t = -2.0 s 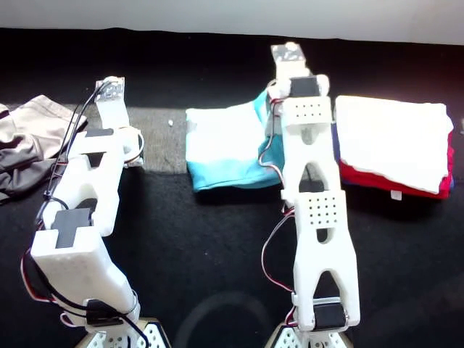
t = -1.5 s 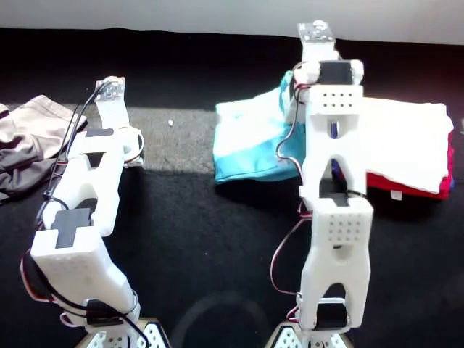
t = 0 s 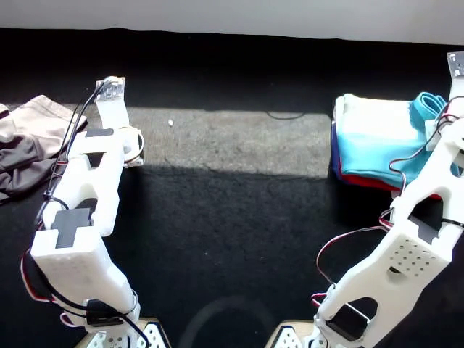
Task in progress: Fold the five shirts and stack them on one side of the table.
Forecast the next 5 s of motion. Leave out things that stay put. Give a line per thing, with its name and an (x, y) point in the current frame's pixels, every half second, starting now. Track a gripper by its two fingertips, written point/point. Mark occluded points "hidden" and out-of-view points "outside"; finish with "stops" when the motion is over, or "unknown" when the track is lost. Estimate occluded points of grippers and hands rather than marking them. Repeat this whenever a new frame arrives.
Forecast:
left gripper: (115, 164)/(125, 164) (115, 164)/(125, 164) (115, 164)/(125, 164) (115, 164)/(125, 164) (115, 164)/(125, 164) (115, 164)/(125, 164) (109, 164)/(119, 164) (103, 164)/(113, 164) outside outside outside
right gripper: (441, 129)/(448, 132) (434, 130)/(454, 136) (433, 112)/(456, 119) (415, 94)/(442, 101) (353, 118)/(382, 120) (272, 205)/(294, 199) (254, 233)/(274, 224) (252, 243)/(271, 233) (252, 246)/(270, 236) stops

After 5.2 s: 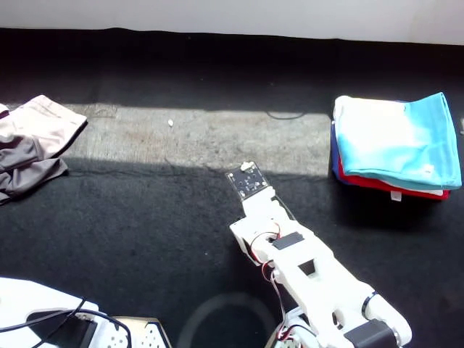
grey printed T-shirt: (26, 146) (26, 146) (27, 146) (74, 137) (117, 136) (136, 145) (146, 148) (147, 148) (147, 148) (147, 148) (149, 141)
left gripper: outside outside outside (132, 93)/(140, 96) (135, 99)/(152, 106) (139, 110)/(173, 124) (114, 113)/(151, 122) (33, 170)/(62, 175) outside outside outside
right gripper: (252, 246)/(270, 236) (252, 246)/(270, 236) (255, 244)/(274, 235) (260, 239)/(280, 232) (262, 237)/(283, 231) (262, 237)/(283, 231) (262, 237)/(283, 231) (245, 214)/(268, 205) (180, 212)/(199, 198) (127, 219)/(140, 206) (150, 189)/(156, 182)

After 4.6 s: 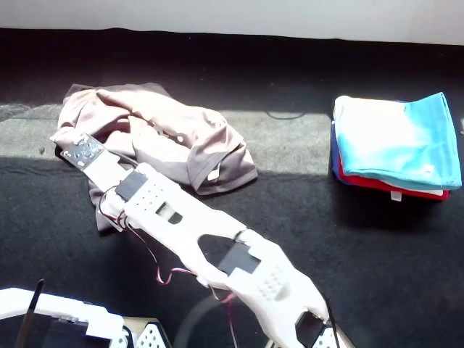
grey printed T-shirt: (147, 148) (150, 139) (170, 128) (207, 130) (248, 134) (274, 134) (239, 116) (221, 112) (229, 129) (234, 139) (234, 139)
left gripper: outside outside (11, 250)/(41, 256) (27, 238)/(57, 244) (48, 224)/(77, 229) (64, 212)/(93, 218) (68, 217)/(97, 223) (93, 216)/(121, 224) (151, 210)/(177, 219) (191, 203)/(216, 213) (211, 201)/(224, 206)
right gripper: (118, 220)/(129, 208) (158, 181)/(163, 175) (227, 106)/(233, 103) (260, 83)/(267, 81) (287, 71)/(294, 68) (297, 57)/(304, 53) (239, 32)/(247, 29) (220, 36)/(231, 33) (261, 83)/(276, 80) (291, 101)/(313, 98) (298, 99)/(322, 96)

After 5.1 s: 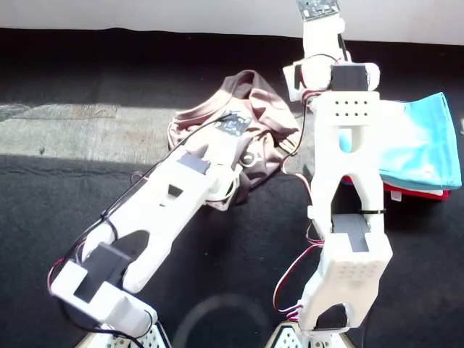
grey printed T-shirt: (234, 139) (232, 138) (212, 147) (198, 156) (196, 158) (197, 155) (195, 153) (199, 162) (206, 176) (210, 188) (212, 193)
left gripper: (215, 201)/(225, 205) (192, 185)/(200, 188) (129, 175)/(134, 178) (98, 185)/(103, 188) (95, 190)/(99, 193) (92, 178)/(97, 181) (81, 160)/(85, 163) (86, 177)/(90, 180) (99, 197)/(104, 200) (108, 204)/(112, 207) (110, 207)/(114, 210)
right gripper: (299, 99)/(323, 96) (299, 100)/(323, 97) (295, 101)/(319, 98) (228, 129)/(250, 121) (212, 147)/(225, 141) (247, 122)/(254, 119) (278, 107)/(284, 106) (290, 151)/(297, 150) (289, 195)/(300, 192) (279, 222)/(296, 216) (274, 223)/(288, 217)

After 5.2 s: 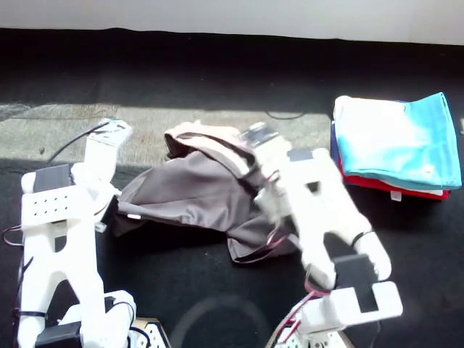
grey printed T-shirt: (212, 193) (213, 193) (213, 194) (213, 193) (213, 193) (213, 195) (212, 195) (212, 196) (218, 180) (223, 172) (225, 174)
left gripper: (109, 207)/(113, 210) (100, 202)/(104, 205) (102, 207)/(107, 210) (102, 207)/(107, 210) (105, 215)/(114, 221) (112, 238)/(131, 250) (121, 248)/(142, 260) (130, 250)/(150, 260) (127, 218)/(141, 226) (134, 207)/(148, 216) (149, 222)/(165, 232)
right gripper: (273, 216)/(283, 211) (303, 204)/(319, 199) (290, 246)/(307, 238) (284, 254)/(296, 248) (294, 238)/(301, 234) (316, 213)/(321, 211) (324, 204)/(330, 202) (324, 204)/(330, 202) (331, 177)/(337, 176) (341, 155)/(348, 154) (349, 147)/(355, 146)

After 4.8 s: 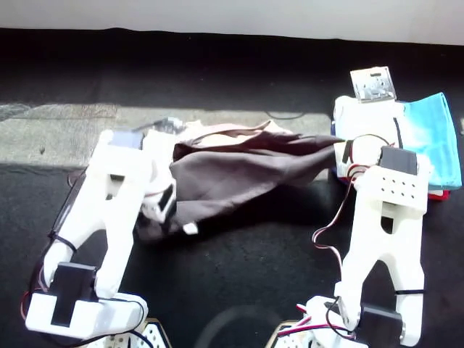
grey printed T-shirt: (226, 173) (224, 175) (222, 177) (223, 175) (226, 165) (228, 143) (244, 146) (255, 153) (244, 176) (233, 199) (220, 171)
left gripper: (149, 220)/(166, 231) (150, 227)/(165, 235) (152, 234)/(163, 239) (152, 227)/(160, 231) (140, 188)/(146, 191) (100, 118)/(106, 121) (71, 102)/(77, 104) (44, 93)/(52, 96) (30, 116)/(38, 117) (16, 139)/(25, 139) (110, 102)/(116, 104)
right gripper: (350, 146)/(357, 146) (347, 147)/(353, 146) (343, 147)/(349, 146) (340, 148)/(347, 146) (346, 136)/(353, 135) (381, 78)/(390, 80) (421, 51)/(430, 53) (453, 32)/(462, 35) (450, 50)/(460, 52) (448, 67)/(459, 69) (352, 50)/(360, 51)

